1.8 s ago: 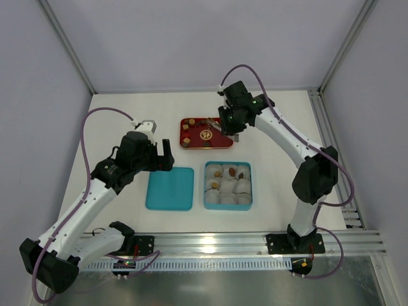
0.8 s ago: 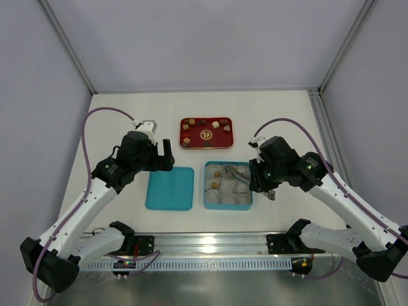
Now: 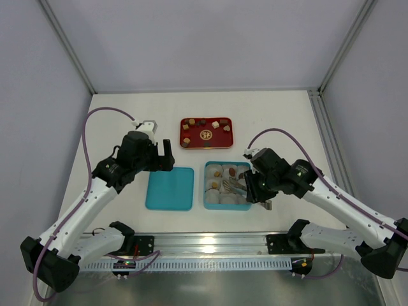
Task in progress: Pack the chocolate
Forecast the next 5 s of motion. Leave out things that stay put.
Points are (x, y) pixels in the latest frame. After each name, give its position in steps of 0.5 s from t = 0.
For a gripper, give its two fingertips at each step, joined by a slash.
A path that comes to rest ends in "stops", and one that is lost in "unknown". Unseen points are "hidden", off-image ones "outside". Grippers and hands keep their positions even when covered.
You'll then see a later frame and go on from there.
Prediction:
metal tongs: (247, 194) (241, 166) (235, 138) (232, 131) (233, 131) (234, 132) (234, 133) (234, 134) (238, 139) (253, 156) (260, 180)
tan chocolate: (226, 128) (226, 128) (226, 128) hidden hidden (226, 128) (226, 128) (225, 129) (227, 132) (237, 147) (242, 172)
robot's right gripper: (248, 199)/(255, 197) (244, 184)/(252, 181) (234, 141)/(242, 138) (230, 134)/(238, 132) (233, 136)/(241, 134) (233, 137)/(240, 136) (234, 139)/(240, 137) (234, 139)/(239, 138) (238, 142)/(244, 141) (253, 158)/(259, 157) (263, 186)/(269, 185)

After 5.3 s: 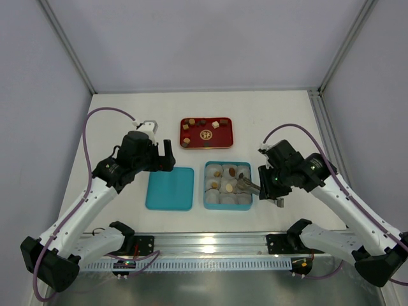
metal tongs: (260, 192) (261, 193) (260, 188) (237, 160) (220, 142) (218, 142) (217, 143) (218, 144) (219, 141) (219, 138) (221, 138)
robot's right gripper: (261, 197)/(267, 196) (262, 199)/(269, 198) (261, 199)/(269, 198) (236, 162)/(244, 160) (218, 145)/(225, 143) (217, 146)/(224, 144) (217, 148)/(224, 146) (218, 149)/(225, 147) (219, 145)/(225, 144) (219, 142)/(225, 140) (221, 142)/(226, 140)

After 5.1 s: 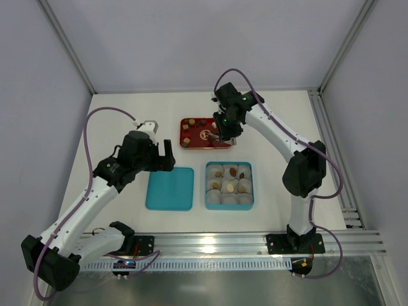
metal tongs: (221, 138) (222, 138) (222, 138) (224, 140) (225, 141) (226, 141) (228, 136) (239, 143) (245, 175) (243, 192) (240, 196)
dark round chocolate: (211, 140) (213, 139) (214, 139) (214, 140) (214, 140) (214, 138) (216, 133) (222, 137) (224, 166) (221, 185) (217, 191)
robot's right gripper: (221, 142)/(227, 140) (223, 141)/(228, 140) (222, 141)/(229, 140) (224, 145)/(231, 143) (225, 146)/(233, 144) (226, 146)/(232, 144) (228, 141)/(233, 140) (239, 148)/(245, 147) (248, 182)/(253, 180) (245, 198)/(250, 196) (243, 203)/(248, 201)

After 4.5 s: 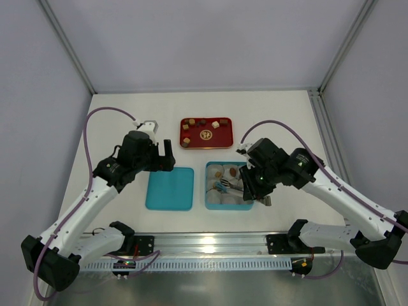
metal tongs: (243, 193) (240, 197) (238, 200) (237, 200) (237, 199) (241, 188) (263, 139) (275, 129) (276, 131) stops
dark round chocolate: (221, 185) (217, 191) (215, 196) (214, 197) (215, 200) stops
robot's left gripper: (152, 160)/(175, 161) (152, 160)/(175, 161) (152, 160)/(175, 161) (152, 160)/(175, 161) (152, 160)/(175, 161) (152, 160)/(175, 161) (153, 160)/(176, 162) (153, 160)/(176, 162) (154, 162)/(176, 163) (154, 164)/(176, 165) (146, 168)/(166, 168)
robot's right gripper: (245, 198)/(250, 196) (243, 203)/(248, 201) (241, 205)/(246, 203) (239, 205)/(246, 202) (239, 205)/(245, 202) (241, 195)/(248, 192) (262, 142)/(270, 143) (272, 133)/(280, 135) (269, 140)/(280, 143) (266, 141)/(283, 145) (267, 130)/(285, 136)

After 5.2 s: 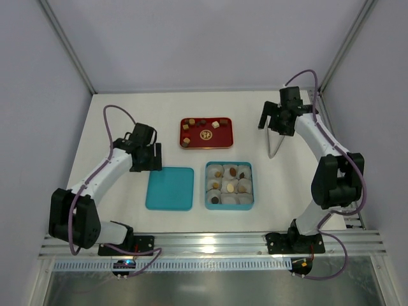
teal lid: (170, 189) (170, 189) (170, 188) (173, 184) (171, 178) (169, 175) (169, 174) (168, 170) (169, 165) (171, 159) (182, 147)
robot's left gripper: (142, 171)/(159, 170) (145, 181)/(153, 180) (148, 185)/(151, 184) (151, 183)/(151, 183) (147, 176)/(148, 176) (146, 175)/(146, 175) (146, 175)/(147, 175) (145, 172)/(145, 172) (146, 169)/(147, 169) (148, 165)/(148, 165) (140, 157)/(151, 153)
robot's right gripper: (260, 128)/(279, 133) (229, 141)/(248, 141) (220, 150)/(239, 148) (207, 156)/(225, 152) (185, 162)/(202, 155) (183, 168)/(198, 163) (180, 164)/(193, 162) (177, 163)/(189, 162) (176, 162)/(182, 162) (177, 157)/(178, 157) (189, 144)/(189, 144)

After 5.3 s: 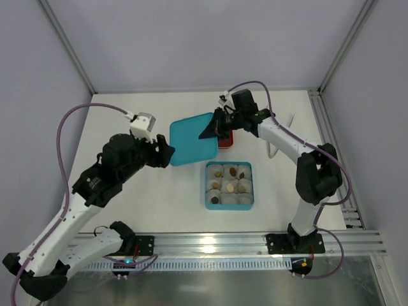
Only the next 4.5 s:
teal lid: (194, 139) (200, 134) (203, 131) (205, 128) (204, 131) (202, 134) (201, 135) (202, 135) (202, 132) (199, 130)
robot's left gripper: (159, 144)/(175, 148) (186, 149)/(203, 164) (190, 148)/(205, 162) (193, 146)/(205, 158) (196, 143)/(204, 152) (202, 147)/(204, 149) (204, 148)/(204, 149) (205, 147)/(206, 149) (200, 146)/(201, 148) (191, 132)/(193, 133)
robot's right gripper: (200, 138)/(200, 139) (207, 134)/(208, 134) (211, 131)/(212, 132) (214, 128)/(215, 129) (210, 134)/(211, 135) (208, 135)/(209, 136) (204, 133)/(211, 139) (197, 119)/(213, 133) (207, 119)/(223, 131) (234, 106)/(251, 116)

